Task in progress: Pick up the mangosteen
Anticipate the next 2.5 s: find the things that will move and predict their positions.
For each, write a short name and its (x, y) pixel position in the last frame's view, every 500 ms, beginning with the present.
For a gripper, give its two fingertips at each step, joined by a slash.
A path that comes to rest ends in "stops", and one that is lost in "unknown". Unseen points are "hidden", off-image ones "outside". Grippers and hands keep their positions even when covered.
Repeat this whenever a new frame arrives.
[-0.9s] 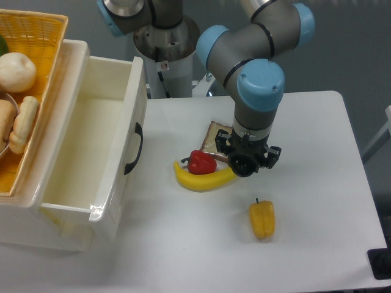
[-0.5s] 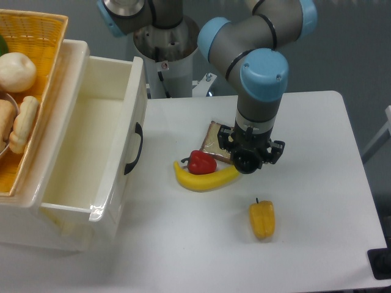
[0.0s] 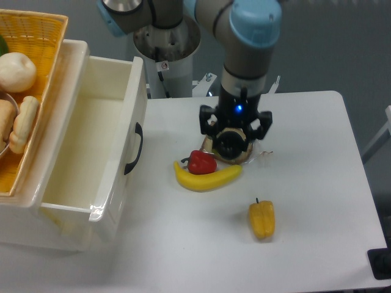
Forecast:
dark mangosteen: (230, 145) (172, 130) (120, 118) (101, 121) (81, 135) hidden
gripper: (235, 150)/(224, 149) (177, 125)/(164, 124) (126, 123)/(113, 120) (120, 122)/(93, 116) (128, 119)/(84, 108) (168, 119)/(127, 112)

